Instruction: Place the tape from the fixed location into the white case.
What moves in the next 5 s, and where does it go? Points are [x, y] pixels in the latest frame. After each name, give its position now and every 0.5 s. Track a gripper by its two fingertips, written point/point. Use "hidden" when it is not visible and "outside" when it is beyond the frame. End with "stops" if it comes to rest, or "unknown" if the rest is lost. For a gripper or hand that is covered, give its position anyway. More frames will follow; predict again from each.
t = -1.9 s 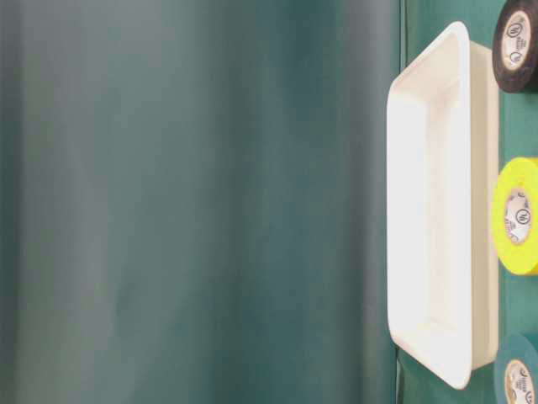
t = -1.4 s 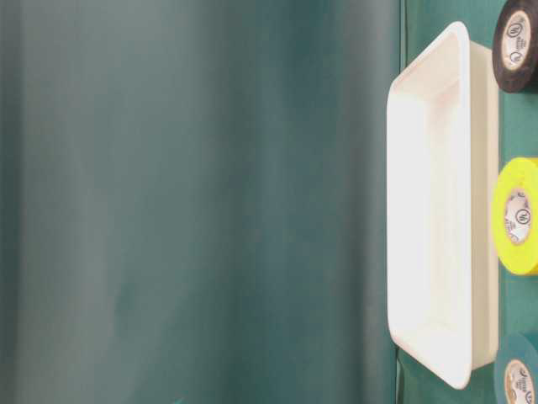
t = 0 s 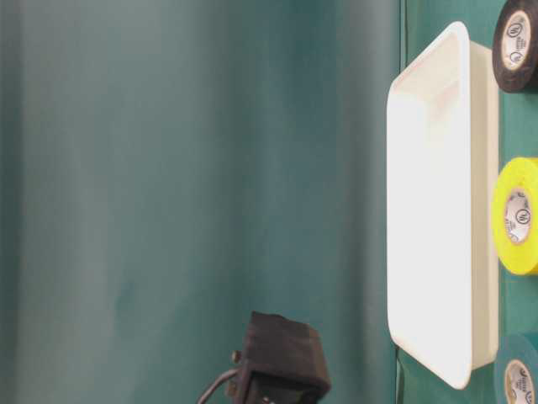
blue tape roll: hidden hidden hidden hidden hidden hidden [483, 402] [413, 400] [398, 400] [384, 400] [384, 400]

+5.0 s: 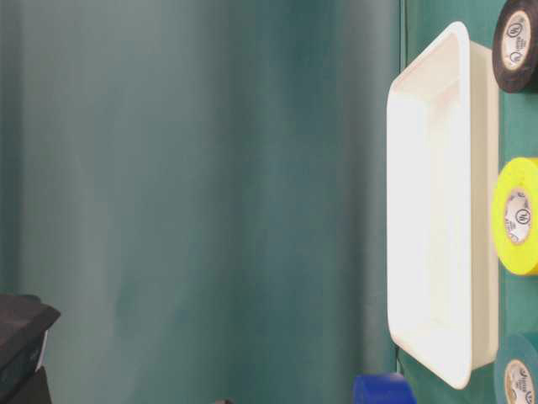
blue tape roll: [384, 400] [351, 389] [323, 372] [309, 369] [304, 360] [305, 295] [306, 230] [307, 215] [346, 221] [396, 226] [429, 228]
black robot gripper: outside outside [345, 387]/[338, 379] [327, 370]/[323, 367] [320, 359]/[317, 357] [322, 290]/[319, 289] [324, 220]/[321, 221] [325, 205]/[322, 206] [366, 210]/[362, 211] [418, 216]/[414, 216] [453, 218]/[449, 218]

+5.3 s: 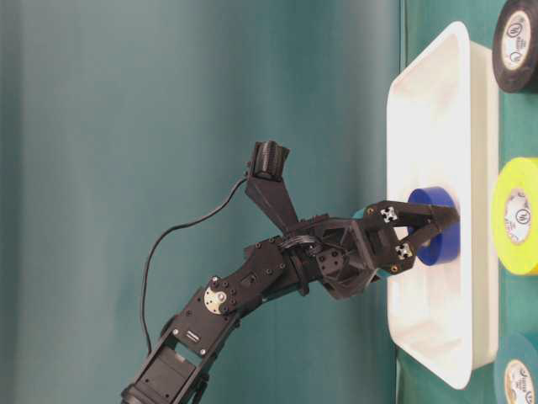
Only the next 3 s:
black robot gripper: [458, 215]/[454, 215] [459, 214]/[453, 214] [453, 209]/[444, 208] [409, 205]/[403, 206] [341, 213]/[337, 212] [317, 216]/[313, 214] [315, 218]/[311, 215]

